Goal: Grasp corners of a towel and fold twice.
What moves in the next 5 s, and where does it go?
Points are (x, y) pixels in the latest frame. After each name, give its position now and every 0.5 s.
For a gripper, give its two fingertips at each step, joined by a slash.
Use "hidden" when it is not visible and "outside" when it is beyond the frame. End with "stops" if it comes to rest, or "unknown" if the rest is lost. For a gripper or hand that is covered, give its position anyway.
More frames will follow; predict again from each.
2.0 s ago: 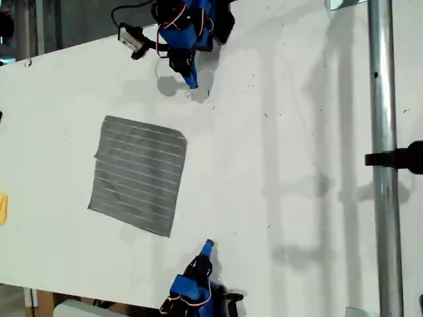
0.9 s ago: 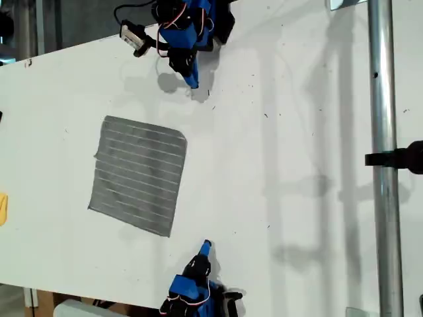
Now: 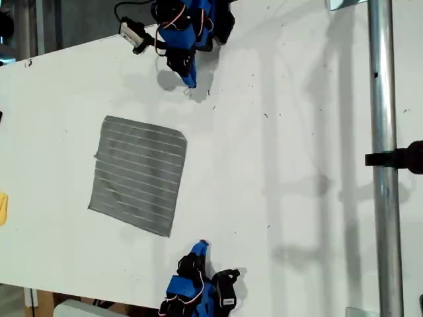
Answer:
robot's left gripper: (205, 243)/(205, 242) (195, 248)/(195, 248) (174, 257)/(174, 257) (156, 253)/(156, 253) (151, 249)/(151, 249) (154, 249)/(154, 249) (156, 250)/(156, 250) (156, 250)/(156, 249) (154, 241)/(156, 227) (156, 230)/(161, 211) (166, 229)/(170, 212)
robot's right gripper: (191, 86)/(191, 86) (186, 96)/(186, 96) (174, 117)/(174, 117) (163, 132)/(163, 132) (156, 130)/(151, 111) (168, 133)/(160, 114) (173, 130)/(167, 118) (172, 135)/(172, 133) (174, 136)/(174, 136) stops

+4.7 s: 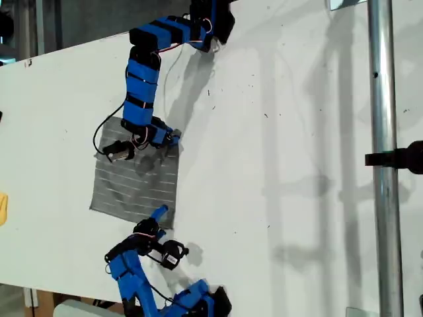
gray striped towel: (137, 173) (136, 172) (142, 173) (171, 174) (185, 174) (172, 171) (154, 162) (164, 165) stops
robot's left gripper: (160, 227)/(165, 209) (164, 226)/(167, 215) (166, 222)/(167, 222) (199, 224)/(199, 224) (207, 227)/(207, 227) (158, 220)/(158, 220) (139, 209)/(139, 209) (155, 212)/(155, 211) (161, 214)/(163, 207) (157, 230)/(157, 214) (169, 240)/(168, 228)
robot's right gripper: (176, 137)/(176, 137) (175, 140)/(175, 139) (178, 138)/(177, 137) (208, 131)/(208, 131) (216, 131)/(216, 130) (165, 127)/(164, 126) (143, 121)/(143, 121) (173, 124)/(173, 124) (179, 120)/(179, 118) (175, 98)/(170, 72) (178, 76)/(185, 50)

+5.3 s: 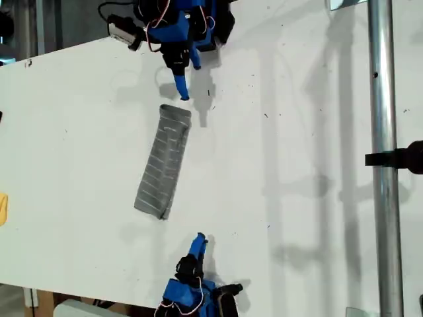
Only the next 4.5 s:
gray striped towel: (164, 162) (164, 162) (164, 162) (162, 165) (160, 170) (166, 151) (174, 127) (171, 135) stops
robot's left gripper: (201, 238)/(199, 235) (209, 238)/(209, 238) (209, 240)/(209, 239) (209, 241)/(209, 241) (209, 242)/(209, 242) (209, 242)/(209, 242) (210, 242)/(210, 242) (211, 242)/(211, 242) (211, 244)/(211, 244) (207, 243)/(207, 243)
robot's right gripper: (194, 72)/(202, 44) (188, 80)/(198, 51) (179, 101)/(187, 73) (175, 116)/(180, 90) (165, 128)/(167, 120) (171, 96)/(171, 95) (169, 112)/(170, 111) (154, 135)/(158, 113) (137, 118)/(141, 107) (184, 85)/(188, 81)

